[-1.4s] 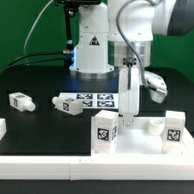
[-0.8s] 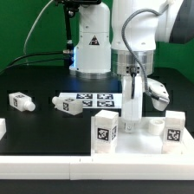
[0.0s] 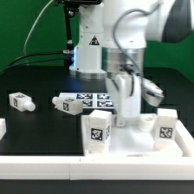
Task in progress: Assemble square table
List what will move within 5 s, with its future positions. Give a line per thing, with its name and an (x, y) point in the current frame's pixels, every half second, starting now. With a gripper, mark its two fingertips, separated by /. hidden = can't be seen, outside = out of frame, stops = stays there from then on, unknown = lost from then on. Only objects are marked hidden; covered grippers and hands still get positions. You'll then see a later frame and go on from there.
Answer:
white square tabletop: (132, 136) (127, 133) (122, 130) (117, 127) (118, 122) (116, 118) (108, 115) (126, 121) (127, 127) (131, 133) (137, 137)
gripper: (114, 123)/(115, 123) (95, 123)/(96, 123) (78, 126)/(80, 127) (69, 127)/(72, 127) (75, 127)/(77, 127) (89, 128)/(90, 127) (109, 131)/(108, 130) (127, 137)/(127, 136) (127, 141)/(127, 140) (131, 151)/(130, 150) (142, 151)/(142, 150)

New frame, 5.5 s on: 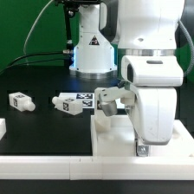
white table leg: (68, 105) (68, 105) (68, 105) (68, 105) (68, 105) (68, 105) (68, 105) (68, 105) (68, 105) (68, 105) (64, 105)
gripper: (142, 152)/(141, 151) (150, 143)/(145, 131) (135, 139)/(137, 127) (89, 117)/(112, 108) (68, 95)/(94, 86) (65, 90)/(89, 83) (51, 91)/(74, 83) (52, 99)/(73, 92) (57, 103)/(78, 96) (58, 110)/(77, 104) (55, 106)/(65, 104)

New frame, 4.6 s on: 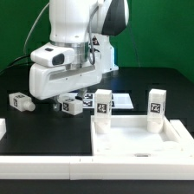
white table leg: (68, 105) (63, 105) (58, 104) (61, 104) (63, 104) (63, 104) (63, 104) (63, 104) (63, 104) (61, 104) (59, 103)
gripper: (59, 109)/(76, 104) (51, 105)/(62, 104) (49, 105)/(60, 105) (55, 106)/(67, 106) (47, 97)/(71, 97) (48, 97)/(72, 96) (46, 99)/(70, 99) (50, 99)/(73, 100) (55, 99)/(77, 102) (52, 101)/(73, 104) (57, 99)/(66, 99)

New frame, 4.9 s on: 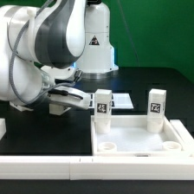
white table leg: (59, 104) (57, 100) (55, 96) (57, 91) (76, 87) (102, 90) (139, 99) (158, 107) (166, 114) (175, 120) (175, 123)
gripper: (58, 101)/(67, 103) (54, 88)/(65, 87) (44, 82)/(57, 81) (60, 91)/(74, 91) (70, 88)/(86, 88) (113, 91)/(130, 90) (123, 94)/(140, 94) (143, 106)/(160, 105) (161, 116)/(178, 115) (165, 120)/(181, 119) (166, 123)/(182, 123)

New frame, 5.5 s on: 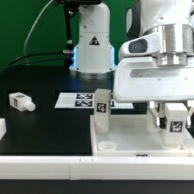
white square tabletop: (138, 138) (138, 138) (138, 138) (138, 138) (138, 138) (140, 139) stops
gripper: (165, 127)/(181, 127) (153, 114)/(190, 113) (154, 123)/(192, 122) (157, 122)/(188, 123) (164, 122)/(181, 124) (171, 123)/(180, 128) (168, 119)/outside (166, 119)/outside (158, 123)/outside (168, 122)/(186, 122) (170, 120)/(181, 125)

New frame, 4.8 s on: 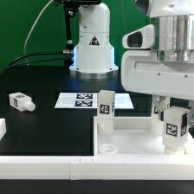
gripper: (169, 121)/(184, 124) (171, 121)/(179, 126) (162, 119)/outside (158, 122)/outside (167, 121)/(189, 123) (169, 120)/(182, 124) (170, 119)/(176, 124) (163, 119)/outside (156, 123)/outside (167, 122)/(185, 124) (169, 120)/(179, 125)

